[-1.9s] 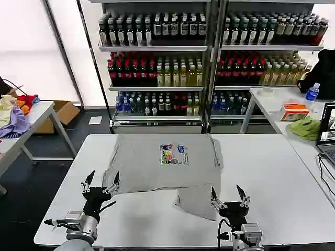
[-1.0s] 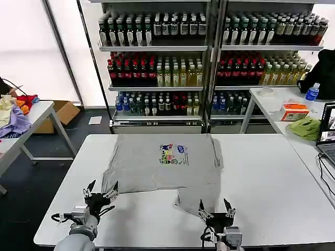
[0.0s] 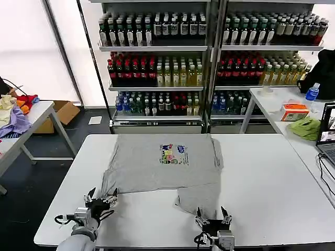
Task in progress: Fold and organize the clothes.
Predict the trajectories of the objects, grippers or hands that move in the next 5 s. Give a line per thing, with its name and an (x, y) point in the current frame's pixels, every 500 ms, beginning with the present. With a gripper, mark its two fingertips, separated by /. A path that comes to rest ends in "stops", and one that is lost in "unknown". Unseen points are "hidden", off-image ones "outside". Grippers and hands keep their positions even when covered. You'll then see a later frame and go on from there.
gray printed T-shirt: (167, 166) (167, 166) (167, 166) (167, 164) (166, 156) (165, 152) stops
robot's left gripper: (99, 188)/(117, 188) (112, 194)/(112, 194) (115, 194)/(115, 194) (117, 179)/(117, 179) (117, 160)/(117, 160) (116, 149)/(116, 149) (118, 147)/(118, 147) (121, 147)/(121, 147) (112, 145)/(128, 144) (110, 148)/(126, 148) (111, 157)/(127, 157)
robot's right gripper: (198, 208)/(218, 206) (206, 211)/(206, 211) (206, 207)/(206, 207) (212, 184)/(212, 184) (215, 160)/(215, 160) (209, 145)/(209, 145) (209, 141)/(209, 141) (210, 138)/(210, 138) (201, 140)/(217, 138) (204, 140)/(220, 138) (212, 149)/(228, 147)

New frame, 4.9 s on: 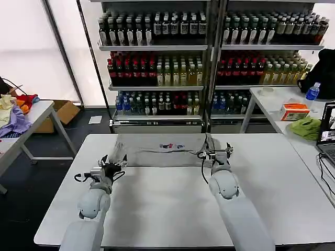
gray printed T-shirt: (165, 150) (165, 150) (165, 150) (165, 150) (166, 150) (168, 153) (168, 158) (169, 163) (171, 177) (173, 190) (174, 194)
robot's left gripper: (111, 155)/(127, 155) (110, 161)/(126, 160) (111, 165)/(125, 165) (107, 159)/(123, 159) (116, 159)/(116, 159) (118, 163)/(118, 163) (119, 164)/(119, 164) (114, 171)/(114, 171) (113, 191)/(113, 191) (110, 209)/(110, 209) (104, 217)/(125, 220)
robot's right gripper: (211, 146)/(227, 144) (210, 159)/(226, 157) (208, 164)/(223, 163) (209, 168)/(223, 168) (214, 171)/(214, 171) (215, 174)/(215, 174) (217, 175)/(217, 175) (221, 179)/(221, 179) (230, 198)/(230, 198) (232, 218)/(232, 218) (229, 226)/(252, 225)

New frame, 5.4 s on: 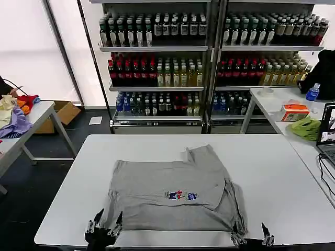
robot's left gripper: (104, 211)/(126, 214) (98, 189)/(119, 191) (112, 165)/(131, 169) (119, 155)/(135, 159) (119, 157)/(134, 160) (117, 156)/(132, 158) (123, 163)/(123, 163) (123, 167)/(123, 167) (125, 161)/(125, 161) (124, 154)/(124, 154) (121, 160)/(121, 160)
robot's right gripper: (236, 219)/(260, 220) (239, 187)/(262, 188) (225, 150)/(245, 149) (213, 136)/(229, 133) (204, 141)/(219, 138) (201, 145)/(215, 142) (202, 149)/(207, 148) (205, 152)/(205, 152) (207, 148)/(207, 148) (209, 139)/(209, 139) (211, 155)/(211, 155)

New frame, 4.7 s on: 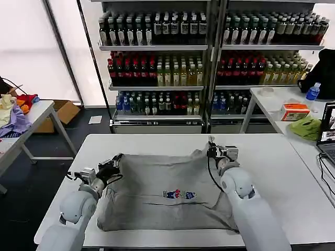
gray printed T-shirt: (172, 192) (171, 198) (172, 203) (173, 205) (173, 205) (173, 205) (173, 205) (173, 205) (173, 205) (172, 205) (166, 204)
robot's left gripper: (122, 155)/(122, 155) (121, 166)/(121, 166) (121, 178)/(121, 178) (123, 184)/(123, 184) (112, 179)/(129, 183) (110, 186)/(123, 190) (114, 194)/(114, 194) (114, 197)/(114, 197) (102, 194)/(120, 198) (113, 200)/(113, 200) (115, 204)/(115, 204)
robot's right gripper: (209, 143)/(209, 143) (216, 162)/(216, 162) (227, 183)/(227, 183) (224, 195)/(224, 195) (216, 196)/(235, 196) (218, 196)/(237, 195) (220, 191)/(239, 190) (222, 187)/(242, 186) (220, 186)/(239, 185) (220, 186)/(239, 185) (222, 184)/(241, 183)

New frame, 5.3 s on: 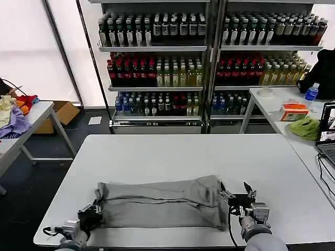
gray printed T-shirt: (162, 204) (96, 197) (109, 197) (117, 197) (123, 197) (125, 197) stops
robot's left gripper: (107, 200)/(107, 200) (41, 181)/(41, 181) (65, 171)/(65, 171) (123, 182)/(123, 182) (143, 184)/(143, 184) (145, 182)/(151, 184) (151, 184)/(168, 187) (135, 171)/(152, 170) (104, 176)/(122, 174) (96, 183)/(114, 181) (104, 190)/(104, 189)
robot's right gripper: (221, 182)/(241, 181) (218, 179)/(238, 179) (222, 180)/(242, 180) (224, 184)/(245, 185) (222, 188)/(243, 188) (217, 190)/(237, 190) (215, 190)/(236, 189) (212, 189)/(231, 188) (209, 184)/(228, 183) stops

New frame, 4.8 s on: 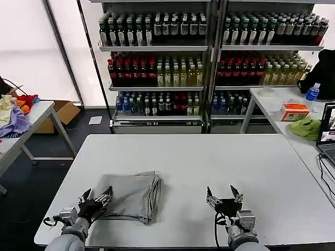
gray printed T-shirt: (126, 197) (125, 197) (112, 196) (77, 189) (86, 189) (123, 189) (143, 191) (146, 192) stops
robot's left gripper: (95, 188)/(111, 186) (105, 191)/(105, 191) (100, 189)/(100, 189) (45, 171)/(45, 171) (82, 170)/(82, 170) (150, 179)/(150, 179) (163, 177)/(181, 181) (147, 167)/(165, 168) (118, 162)/(136, 162) (109, 165)/(128, 164) (107, 166)/(126, 165)
robot's right gripper: (208, 186)/(228, 185) (209, 186)/(228, 185) (210, 185)/(229, 183) (207, 184)/(226, 183) (212, 185)/(232, 184) (213, 190)/(233, 189) (210, 191)/(230, 190) (199, 186)/(218, 186) (178, 181)/(195, 183) (171, 185)/(182, 187) (176, 190)/(176, 190)

